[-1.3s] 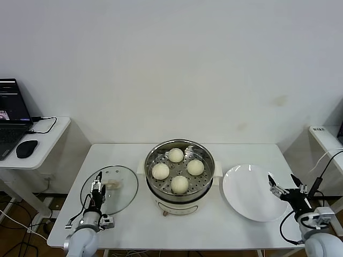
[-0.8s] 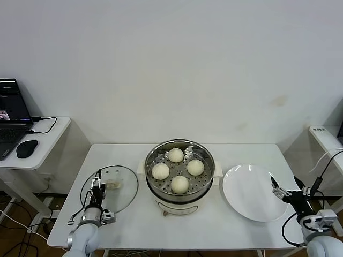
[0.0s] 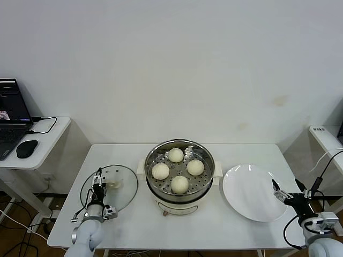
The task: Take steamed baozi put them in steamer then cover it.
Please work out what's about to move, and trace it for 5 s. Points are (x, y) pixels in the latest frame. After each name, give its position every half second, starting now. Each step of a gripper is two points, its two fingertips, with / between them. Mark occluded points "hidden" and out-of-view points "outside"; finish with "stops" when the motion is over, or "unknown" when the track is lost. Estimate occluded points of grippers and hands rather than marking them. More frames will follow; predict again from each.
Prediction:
glass lid with cream handle: (109, 190) (108, 189) (103, 189) (88, 181) (81, 167) (97, 157) (127, 158) (156, 159) (177, 163) (180, 166) (180, 167)
robot's left gripper: (100, 167)/(104, 178) (101, 173)/(103, 177) (97, 173)/(98, 174) (83, 166)/(84, 167) (69, 150)/(70, 151) (87, 135)/(88, 137) (127, 137)/(127, 138) (154, 137)/(154, 139) (170, 140)/(170, 142) (175, 146)/(175, 147) (175, 146)/(175, 148)
robot's right gripper: (294, 180)/(273, 179) (294, 181)/(273, 181) (292, 180)/(271, 180) (287, 179)/(266, 179) (285, 176)/(264, 177) (284, 177)/(263, 177) (284, 177)/(263, 178) (284, 178)/(263, 178) stops

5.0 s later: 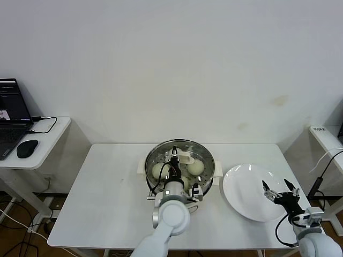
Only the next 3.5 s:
robot's left gripper: (175, 146)/(175, 148) (174, 147)/(174, 148) (174, 145)/(175, 152) (173, 139)/(176, 156) (170, 143)/(175, 160) (145, 140)/(154, 157) (107, 158)/(128, 170) (92, 189)/(116, 195)
robot's right gripper: (284, 180)/(263, 180) (283, 180)/(263, 181) (284, 181)/(263, 181) (284, 181)/(263, 182) (283, 182)/(263, 182) (278, 183)/(258, 183) (272, 190)/(252, 189) (270, 195)/(249, 195)

